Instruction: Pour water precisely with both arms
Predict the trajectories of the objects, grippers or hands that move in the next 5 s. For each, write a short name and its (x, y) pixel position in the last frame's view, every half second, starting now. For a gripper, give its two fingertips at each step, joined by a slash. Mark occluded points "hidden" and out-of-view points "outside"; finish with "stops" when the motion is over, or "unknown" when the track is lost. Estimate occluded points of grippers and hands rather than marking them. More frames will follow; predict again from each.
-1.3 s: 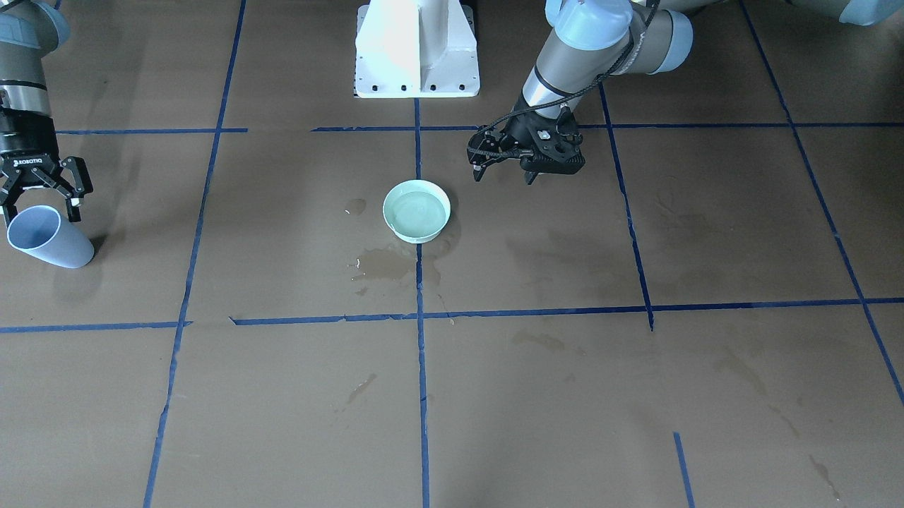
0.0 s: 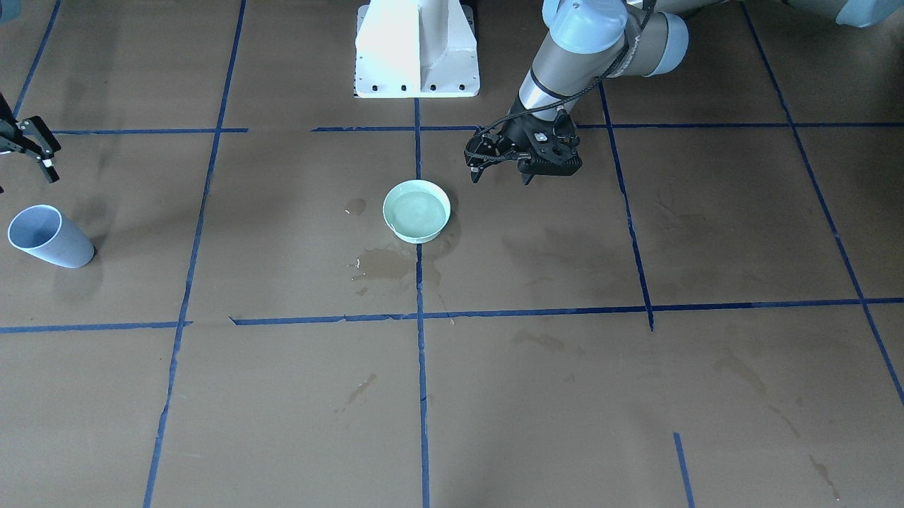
pale green bowl: (417, 212) (417, 212) (417, 212) (417, 212) (417, 212) (417, 213) (418, 214) (427, 211) (463, 199) (536, 199) (610, 199)
robot's left gripper: (521, 182)/(474, 180) (521, 181)/(475, 181) (509, 172)/(464, 173) (487, 175)/(442, 177) (475, 191)/(431, 196) (462, 205)/(424, 211) (455, 210)/(433, 213) (451, 210)/(450, 211) (488, 201)/(487, 201) (554, 206)/(553, 206) (634, 207)/(633, 207)
robot's right gripper: (56, 182)/(5, 194) (16, 176)/outside outside outside outside outside outside stops

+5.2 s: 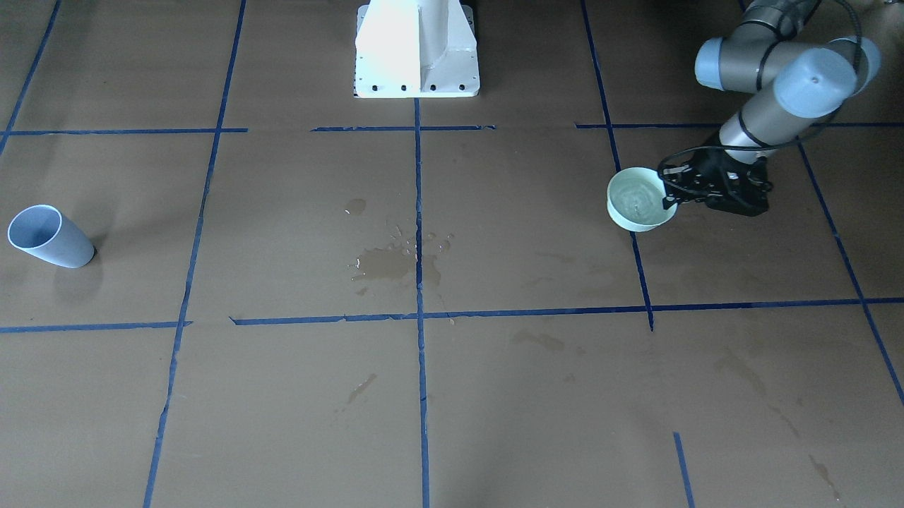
pale green bowl: (641, 199) (693, 203) (745, 207) stops
robot's left gripper: (663, 207)/(662, 207) (744, 211)/(743, 211) (770, 215)/(769, 215) (774, 218)/(766, 216) (797, 217)/(759, 209) (862, 217)/(818, 209) outside/(878, 194) outside outside outside outside

